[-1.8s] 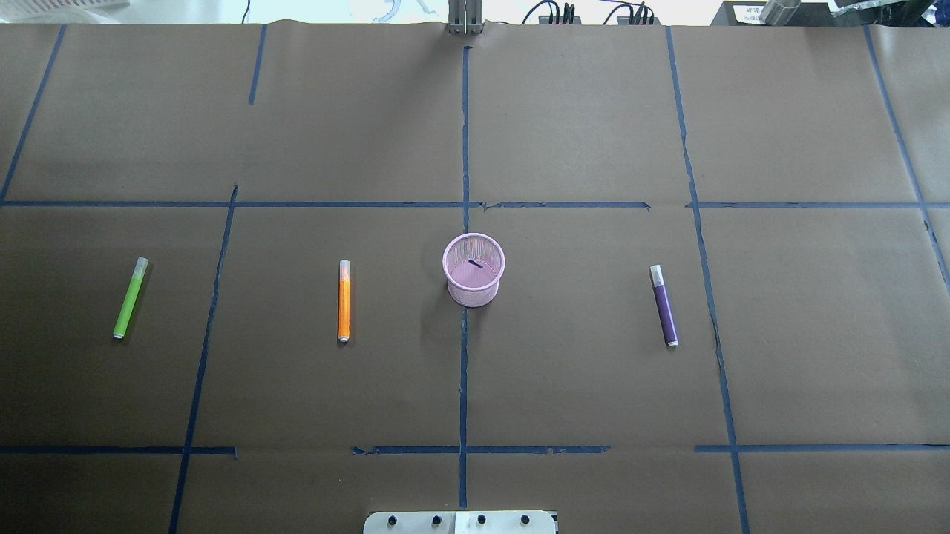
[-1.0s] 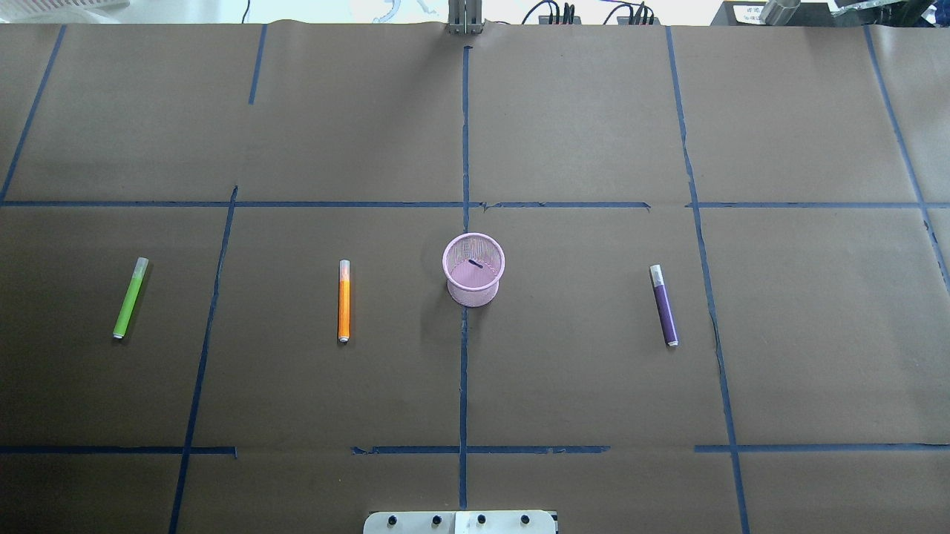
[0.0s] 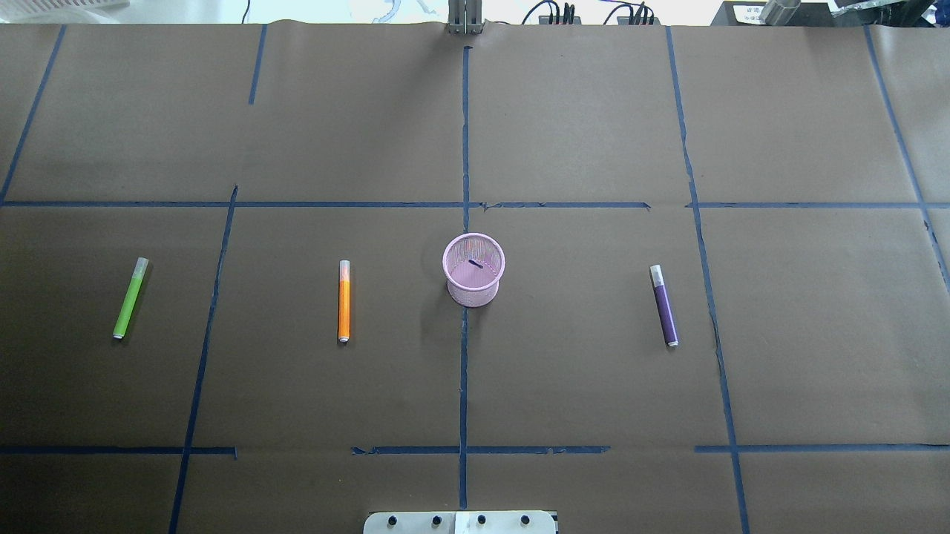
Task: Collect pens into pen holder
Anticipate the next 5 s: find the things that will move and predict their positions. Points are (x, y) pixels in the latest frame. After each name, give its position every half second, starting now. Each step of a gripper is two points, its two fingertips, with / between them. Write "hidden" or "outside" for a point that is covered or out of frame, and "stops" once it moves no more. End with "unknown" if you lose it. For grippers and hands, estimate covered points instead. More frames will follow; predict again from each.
green pen: (131, 298) (131, 298) (131, 298) (131, 298) (131, 298) (131, 298) (131, 298) (136, 298) (203, 275) (271, 251) (343, 225)
robot's left gripper: outside outside/(8, 276) (43, 266)/(94, 276) (72, 265)/(124, 272) (100, 278)/(152, 284) (109, 279)/(154, 286) (118, 280)/(152, 285) (135, 280)/(149, 282) (173, 256)/(182, 258) (247, 222)/(256, 226) (351, 200)/(359, 206)

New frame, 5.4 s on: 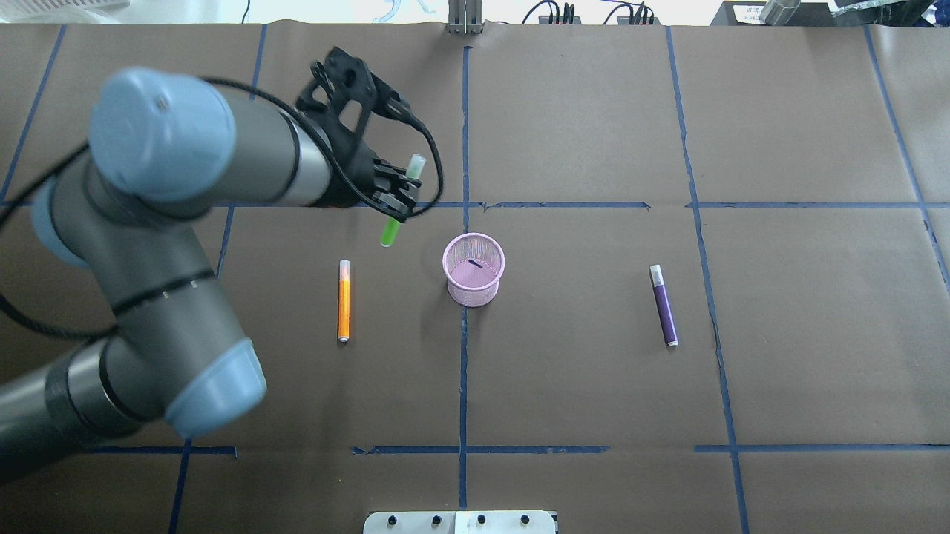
green pen: (402, 200) (458, 227) (476, 246) (482, 255) (482, 259) stops
robot's left gripper: (405, 183)/(414, 190) (455, 208)/(466, 215) (475, 222)/(485, 229) (474, 220)/(496, 232) (454, 196)/(512, 223) (417, 159)/(475, 171) (319, 129)/(376, 142) (263, 118)/(319, 136) (256, 119)/(312, 137) (256, 119)/(312, 137) (233, 116)/(288, 137)

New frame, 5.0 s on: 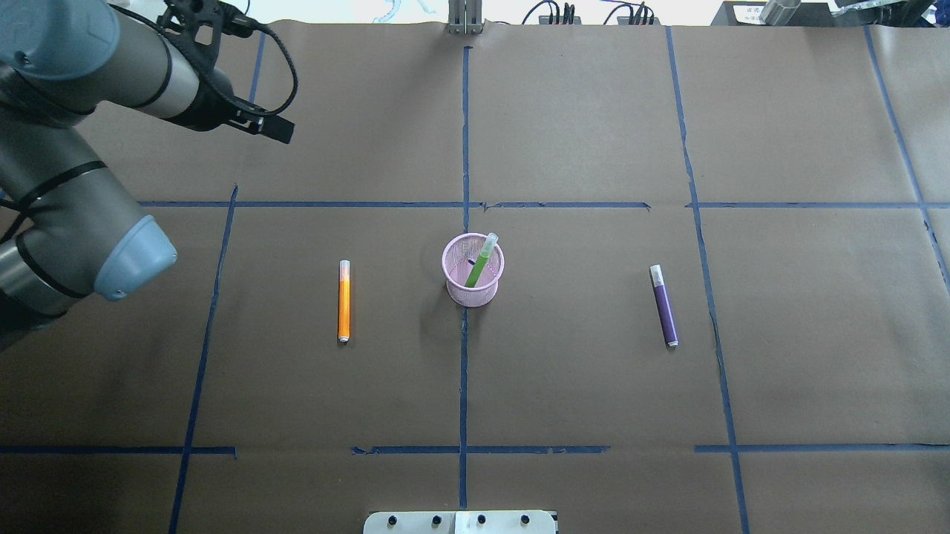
yellow pen: hidden hidden hidden (634, 196) (523, 225) (488, 237) (478, 237) (476, 251) (475, 261) stops
robot's left gripper: (231, 116)/(285, 137) (133, 118)/(187, 142) (41, 133)/(99, 148) (1, 144)/(64, 156) outside/(58, 156) outside/(57, 155) outside/(58, 155) outside/(61, 153) (29, 145)/(91, 154) (170, 185)/(226, 190) (270, 250)/(327, 253)
robot's right gripper: outside (907, 198)/(916, 195) (756, 175)/(765, 172) (627, 180)/(637, 178) (520, 207)/(533, 205) (487, 219)/(499, 217) (473, 216)/(485, 214) (464, 216)/(486, 213) (443, 223)/(505, 213) (502, 207)/(560, 199) (600, 171)/(659, 169)

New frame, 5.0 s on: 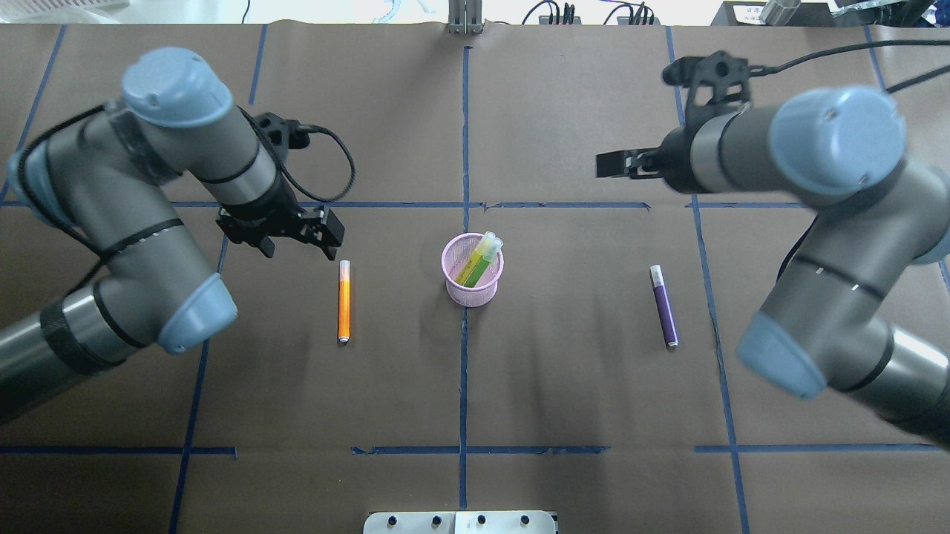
orange pen: (344, 301) (344, 301) (344, 301) (344, 301) (344, 301) (344, 301) (340, 301) (353, 294) (381, 257) (431, 214) (459, 217)
robot's left gripper: (273, 253)/(329, 256) (312, 285)/(363, 286) (318, 282)/(364, 286) (318, 282)/(357, 285) (319, 282)/(357, 285) (325, 282)/(357, 285) (334, 285)/(351, 287) (345, 282)/(354, 283) (376, 239)/(386, 241) (430, 183)/(440, 186) (467, 204)/(478, 208)
robot's right gripper: (604, 170)/(663, 168) (726, 170)/(785, 169) (774, 195)/(833, 191) (781, 201)/(840, 197) stops

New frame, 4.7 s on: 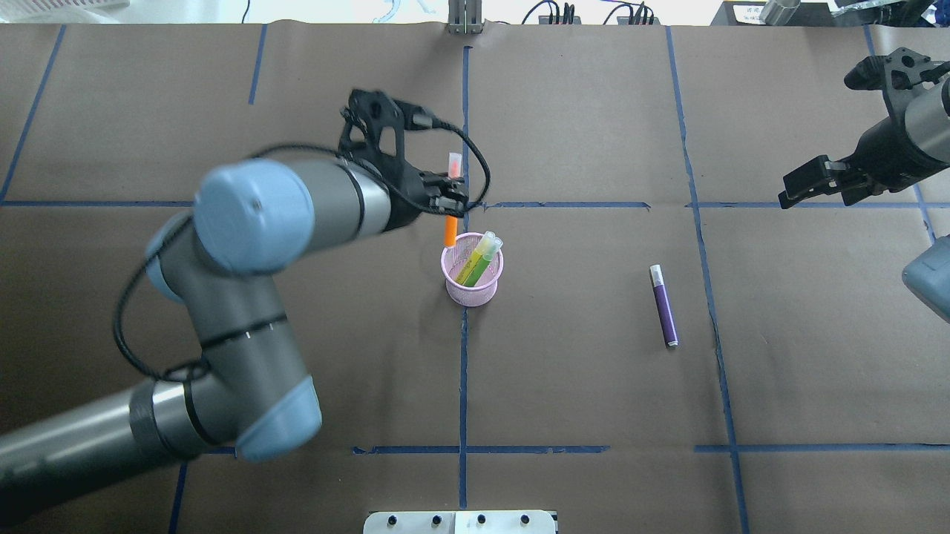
orange pen: (453, 200) (463, 227) (466, 241) (467, 249) (469, 258) stops
robot's left gripper: (448, 183)/(459, 187) (466, 212)/(477, 215) (460, 221)/(471, 225) (457, 222)/(479, 228) (442, 225)/(501, 233) (434, 214)/(490, 218) (402, 190)/(458, 202) (358, 182)/(413, 202) (351, 184)/(405, 204) stops
robot's right gripper: (783, 203)/(841, 200) (783, 204)/(842, 201) (784, 205)/(843, 202) (784, 205)/(843, 203) (774, 215)/(833, 212) (700, 250)/(758, 250) (653, 273)/(708, 270) (634, 278)/(686, 276) (641, 286)/(681, 285) (643, 292)/(681, 292) (646, 296)/(676, 295)

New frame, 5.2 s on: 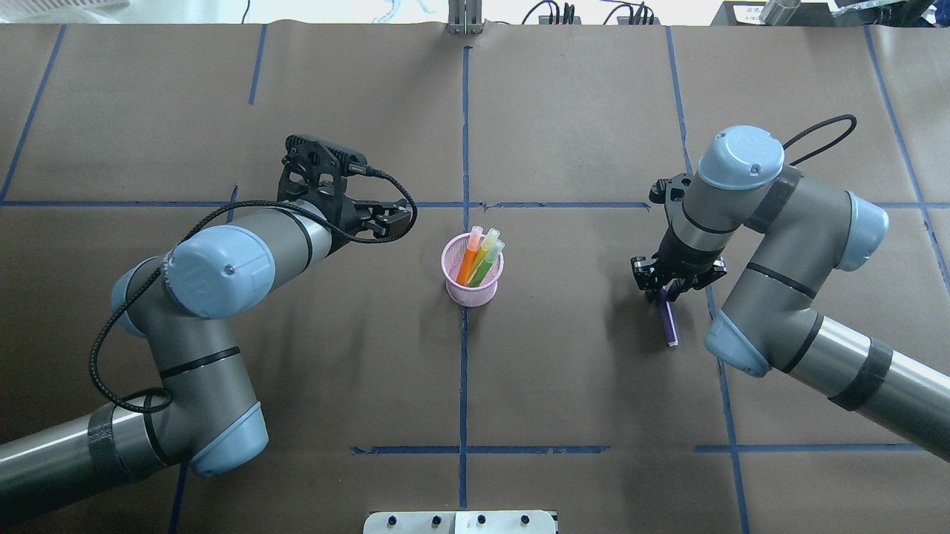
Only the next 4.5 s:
purple pen: (663, 306) (654, 302) (624, 279) (584, 248) (524, 230) (496, 236) hidden hidden hidden (472, 264)
robot's left gripper: (348, 185)/(401, 205) (347, 184)/(401, 204) (338, 187)/(392, 207) (327, 186)/(380, 210) (283, 166)/(334, 197) (205, 163)/(255, 195) (182, 159)/(232, 191) (181, 158)/(231, 190) (173, 155)/(224, 188) (97, 133)/(153, 159)
robot's right gripper: (649, 298)/(671, 298) (647, 295)/(657, 295) (628, 278)/(638, 279) (580, 239)/(591, 240) (521, 223)/(532, 225) (495, 225)/(507, 227) (481, 235)/(493, 237) (472, 235)/(484, 237) (454, 234)/(500, 240) (470, 220)/(535, 223)

